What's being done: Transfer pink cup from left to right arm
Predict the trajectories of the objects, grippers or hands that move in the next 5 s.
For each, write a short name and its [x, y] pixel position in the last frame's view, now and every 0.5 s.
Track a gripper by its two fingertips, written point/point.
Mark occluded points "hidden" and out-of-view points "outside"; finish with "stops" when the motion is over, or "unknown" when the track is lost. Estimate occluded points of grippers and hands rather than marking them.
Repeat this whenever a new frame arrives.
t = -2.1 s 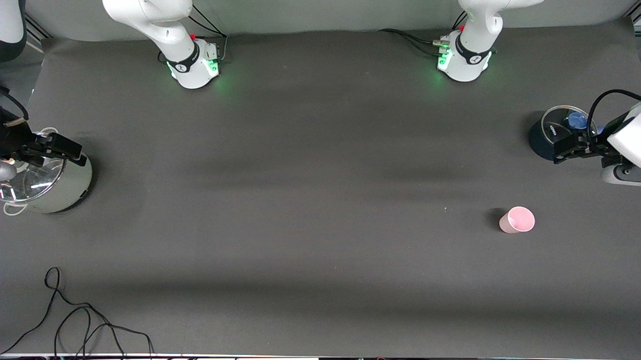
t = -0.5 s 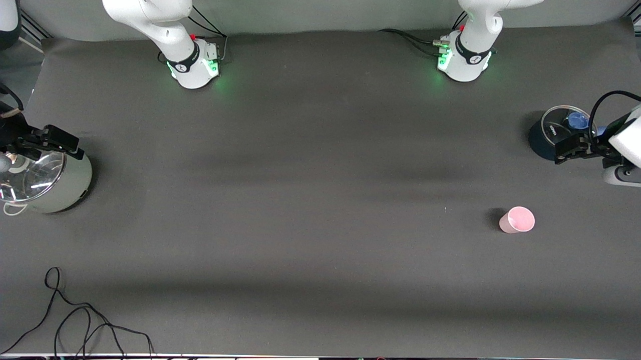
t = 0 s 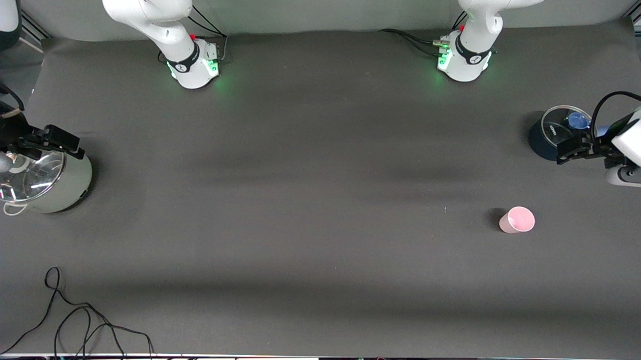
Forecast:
robot's left gripper: [559, 161]/[603, 165] [562, 162]/[606, 165] [570, 161]/[612, 171] [580, 163]/[611, 183] [575, 178]/[594, 205] [556, 194]/[567, 221] [541, 202]/[551, 229] [529, 205]/[537, 232] [523, 206]/[530, 233] [515, 207]/[522, 234] [511, 209]/[518, 235]
robot's right gripper: [42, 156]/[81, 156] [42, 156]/[81, 155] [40, 155]/[80, 155] [39, 155]/[79, 154] [39, 155]/[79, 154] [39, 155]/[79, 154] [39, 154]/[79, 154] [43, 153]/[83, 152] [55, 151]/[94, 149] stops

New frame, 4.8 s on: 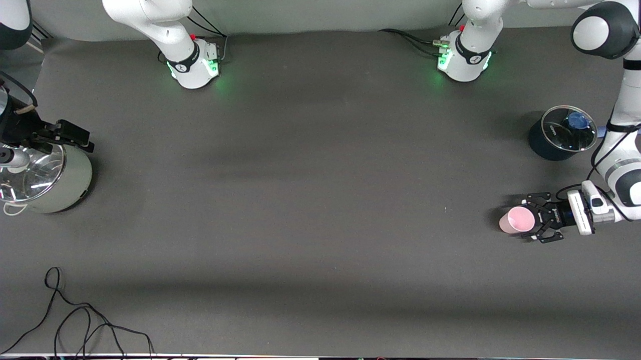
pink cup: [517, 220] [517, 221] [514, 225] [491, 241] [446, 265] [384, 263] [330, 253] [291, 227] [267, 210] stops
robot's left gripper: [513, 208]/[520, 235] [508, 210]/[515, 235] [504, 216]/[510, 236] [481, 232]/[486, 254] [433, 257]/[443, 280] [372, 266]/[387, 286] [317, 248]/[335, 264] [275, 221]/[294, 238] [251, 203]/[269, 220] stops
robot's right gripper: [52, 150]/[91, 149] [52, 150]/[91, 149] [52, 150]/[91, 149] [52, 150]/[91, 149] [51, 150]/[90, 148] [49, 148]/[88, 147] [49, 147]/[88, 146] [49, 147]/[88, 145] [53, 147]/[92, 145] [92, 151]/[131, 148] [157, 166]/[194, 167]

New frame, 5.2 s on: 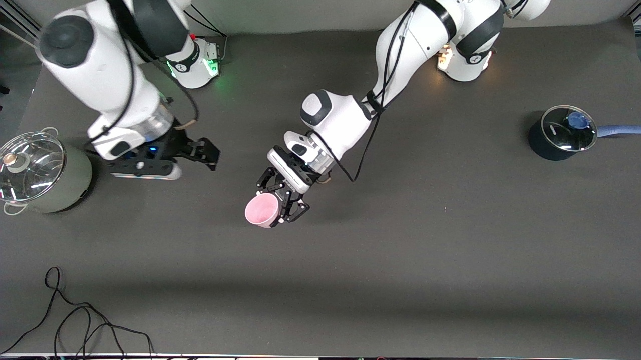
pink cup: [263, 211] [266, 212] [268, 213] [270, 214] [271, 215] [271, 214] [269, 213] [265, 216] [238, 224] [178, 230] [117, 235]
robot's left gripper: [254, 208]/[269, 226] [257, 211]/[274, 229] [258, 210]/[275, 228] [259, 211]/[276, 228] [261, 213]/[278, 230] [260, 213]/[278, 230] [258, 211]/[276, 228] [259, 208]/[282, 231] [272, 222]/[295, 246] [319, 254]/[340, 284] [404, 249]/[424, 285]
robot's right gripper: [176, 166]/[213, 168] [193, 186]/[230, 188] [209, 211]/[245, 213] [227, 209]/[262, 210] [232, 209]/[266, 210] [243, 214]/[259, 215] [254, 214]/[255, 214] [251, 215]/[253, 215] [229, 225]/[230, 225] [157, 230]/[158, 230] [71, 234]/[72, 234]

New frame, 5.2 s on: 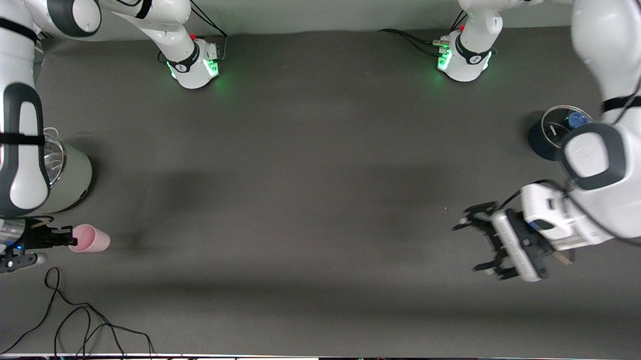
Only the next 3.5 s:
pink cup: [89, 238] [106, 243] stops
robot's left gripper: [454, 230]/[473, 267] [505, 179]/[535, 211] [514, 148]/[555, 158] [515, 148]/[556, 151] [506, 140]/[547, 141] [506, 136]/[547, 137] [514, 149]/[555, 151] [517, 152]/[558, 156]
robot's right gripper: [73, 242]/[74, 241] [94, 247]/[95, 247] [89, 250]/[98, 247] [39, 242]/[69, 234] [15, 192]/[51, 186] [40, 162]/[77, 159] [54, 164]/[91, 163] [52, 166]/[88, 166]

